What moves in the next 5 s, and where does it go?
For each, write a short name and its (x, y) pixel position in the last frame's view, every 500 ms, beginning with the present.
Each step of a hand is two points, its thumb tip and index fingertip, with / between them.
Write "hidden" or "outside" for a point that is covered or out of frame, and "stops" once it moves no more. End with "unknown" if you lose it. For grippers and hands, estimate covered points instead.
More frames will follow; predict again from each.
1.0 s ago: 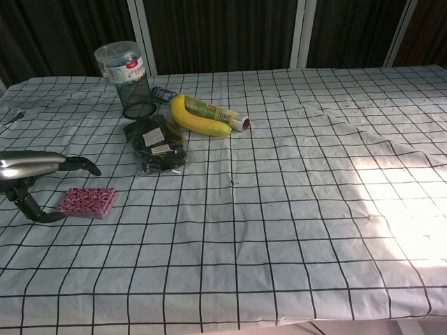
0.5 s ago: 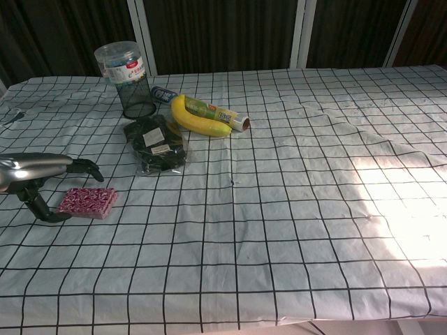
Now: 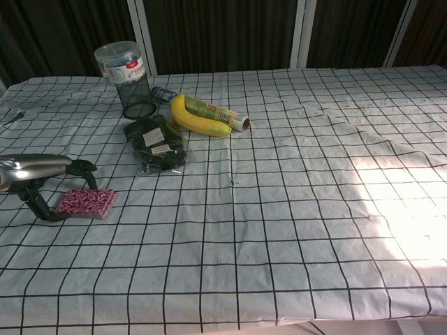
red patterned playing card: (85, 201) (83, 198) (45, 182) (14, 193) stops
red patterned playing card: hidden (85, 202) (85, 202) (85, 202) (85, 202) (85, 202) (85, 202) (83, 201) (67, 200) (21, 210) (13, 227)
robot hand: (71, 214)/(94, 190) (68, 211)/(92, 186) (31, 196)/(56, 169) (3, 206)/(31, 173) (25, 206)/(58, 162) (61, 209)/(94, 170) (66, 219)/(94, 184) (67, 217)/(90, 189) (53, 215)/(75, 187) (8, 226)/(32, 194) (0, 241)/(27, 202)

